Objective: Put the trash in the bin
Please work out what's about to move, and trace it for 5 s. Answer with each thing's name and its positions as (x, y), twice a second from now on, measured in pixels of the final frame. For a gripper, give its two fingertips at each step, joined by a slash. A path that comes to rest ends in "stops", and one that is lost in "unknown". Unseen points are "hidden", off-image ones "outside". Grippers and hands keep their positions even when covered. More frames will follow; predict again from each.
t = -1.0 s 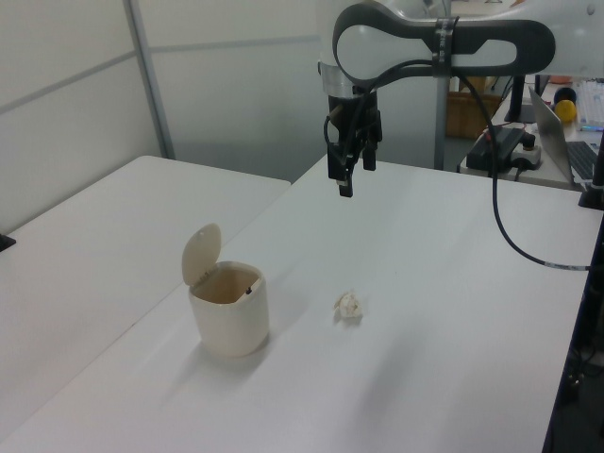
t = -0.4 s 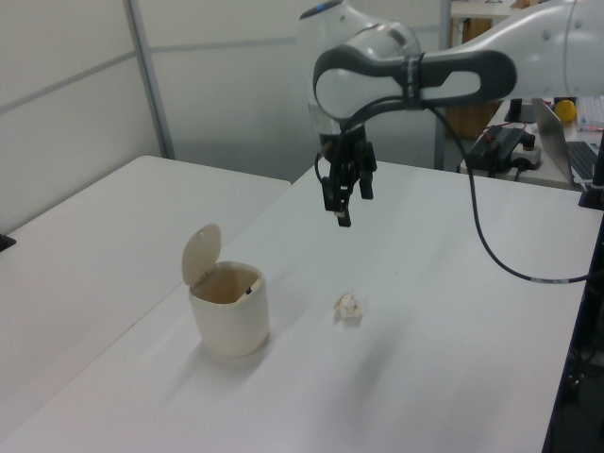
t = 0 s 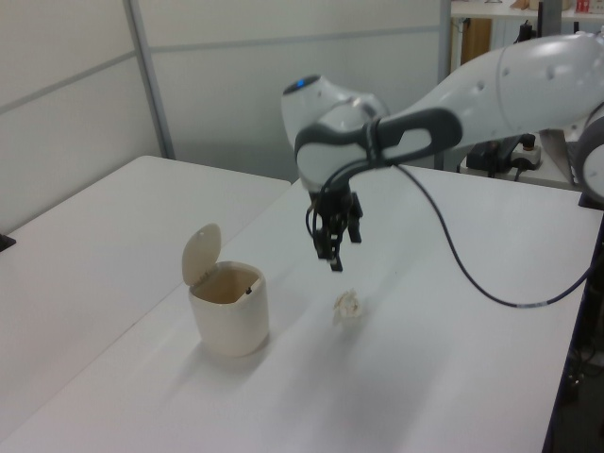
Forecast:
crumpled white paper: (348, 306) (348, 306) (348, 306) (329, 292) (286, 244) (236, 286) hidden hidden hidden hidden hidden
gripper: (355, 243)/(337, 268) (354, 278)/(338, 305) (359, 292)/(349, 317) (339, 292)/(334, 307) (296, 237)/(290, 251) (245, 256)/(236, 276) (259, 249)/(242, 279) (310, 233)/(292, 261) (332, 216)/(314, 244) stops

